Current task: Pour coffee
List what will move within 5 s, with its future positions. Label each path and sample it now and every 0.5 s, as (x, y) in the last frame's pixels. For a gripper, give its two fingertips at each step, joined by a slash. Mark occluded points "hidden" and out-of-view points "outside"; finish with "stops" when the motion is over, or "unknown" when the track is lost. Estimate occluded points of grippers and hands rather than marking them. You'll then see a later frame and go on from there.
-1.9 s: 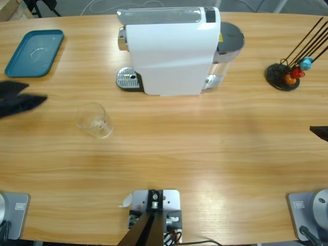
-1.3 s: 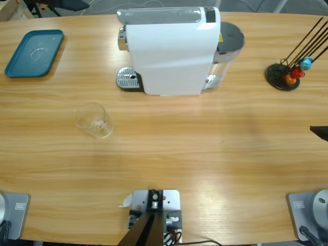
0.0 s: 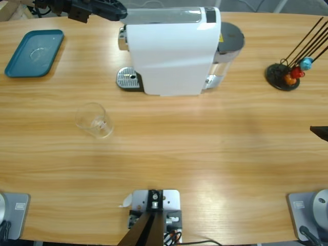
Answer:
blue coffee capsule: (305, 64) (305, 64) (305, 64) (306, 64) (306, 64) (307, 64) (306, 62) (306, 63) (321, 52) hidden (240, 30)
silver coffee machine lid: (160, 15) (192, 6) (198, 4) stops
robot's left gripper: (109, 2)/(109, 2) outside (51, 12)/(72, 46) (23, 82)/(45, 109) (16, 72)/(40, 98) outside/(27, 64) outside/(22, 53) outside/(22, 53) outside/(22, 53) outside/(22, 51) (2, 44)/(27, 69)
robot's right gripper: (323, 125)/outside (322, 122)/outside (324, 64)/outside (299, 69)/(327, 70) (303, 66)/(327, 68) (300, 67)/(317, 68) (303, 68)/(310, 68) (307, 69)/(307, 69) (326, 55)/(326, 55) outside (239, 29)/(239, 29)

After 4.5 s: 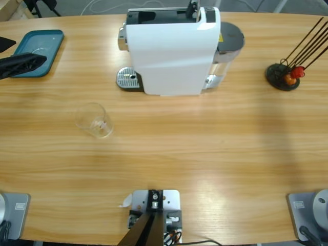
blue coffee capsule: hidden (240, 30) (160, 14) (132, 8) (137, 10) (142, 12) (147, 14) stops
robot's left gripper: outside/(22, 51) (2, 44)/(27, 69) outside/(22, 70) outside/(21, 70) outside/(22, 70) outside/(22, 69) outside/(22, 70) outside/(23, 71) (1, 50)/(25, 76) (3, 54)/(26, 80) (3, 55)/(26, 81)
robot's right gripper: outside (239, 29)/(239, 29) (139, 8)/(139, 8) (138, 4)/(138, 4) (147, 6)/(147, 6) (146, 10)/(146, 10) (141, 28)/outside (138, 15)/outside outside outside outside

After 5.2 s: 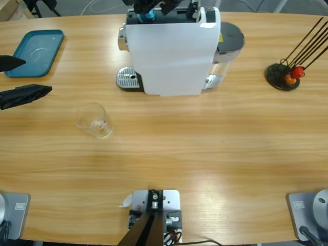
robot's left gripper: (3, 55)/(26, 81) (2, 54)/(26, 80) (2, 54)/(26, 80) (2, 53)/(26, 80) (4, 56)/(27, 82) (4, 57)/(27, 83) (5, 58)/(28, 85) (4, 56)/(27, 83) outside/(22, 80) outside/(9, 73) outside/(6, 76)
robot's right gripper: (138, 7)/(138, 7) (144, 20)/(144, 20) (148, 17)/(148, 17) (146, 5)/(146, 5) outside (142, 1)/(142, 1) (147, 5)/(147, 5) (152, 10)/(152, 10) (193, 48)/(193, 48) outside outside

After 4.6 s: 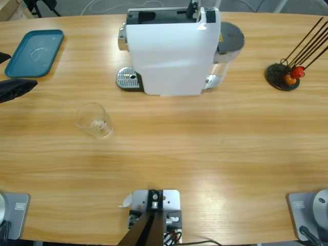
clear glass cup: (94, 120) (94, 120) (94, 120) (94, 120) (94, 120) (94, 120) (94, 120) (94, 120) (102, 127) (106, 130) (109, 132)
silver coffee machine lid: (199, 4) (191, 3) (166, 6) (159, 16) stops
robot's left gripper: outside/(6, 74) outside/(6, 76) outside/(7, 76) outside/(9, 77) outside/(8, 78) (13, 79)/(42, 99) (59, 105)/(91, 121) (59, 112)/(93, 127) (72, 114)/(105, 124) (60, 107)/(94, 118) (80, 103)/(112, 118)
robot's right gripper: outside outside (123, 8)/(123, 8) (131, 62)/(133, 63) outside (280, 113)/(313, 75) (314, 135)/outside stops

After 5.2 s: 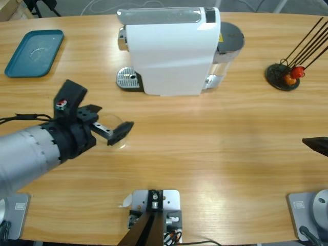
clear glass cup: (109, 132) (109, 132) (109, 132) (109, 132) (109, 132) (109, 132) (108, 132) (108, 132) (108, 132) (91, 116) (75, 86)
robot's left gripper: (93, 109)/(124, 125) (103, 128)/(132, 146) (103, 128)/(132, 146) (82, 110)/(114, 130) (78, 111)/(110, 128) (82, 113)/(115, 130) (88, 120)/(120, 136) (97, 124)/(128, 138) (107, 127)/(115, 130) (85, 101)/(85, 101) (67, 63)/(67, 63)

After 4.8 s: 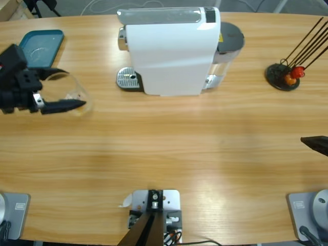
clear glass cup: (67, 94) (87, 73) (104, 65) (117, 65) (122, 66) stops
robot's left gripper: (61, 81)/(61, 81) (80, 45)/(80, 45) (102, 55)/(102, 55) (114, 54)/(114, 54) (121, 53)/(121, 53) (120, 54)/(120, 54) (119, 42)/(123, 68) (114, 40)/(118, 65) (64, 50)/(74, 77) (0, 63)/(25, 81) (22, 68)/(44, 85)
robot's right gripper: (313, 134)/outside (315, 128)/outside (316, 126)/outside (313, 129)/outside (313, 128)/outside (313, 128)/outside (313, 128)/outside (314, 127)/outside (317, 55)/(317, 55) outside outside

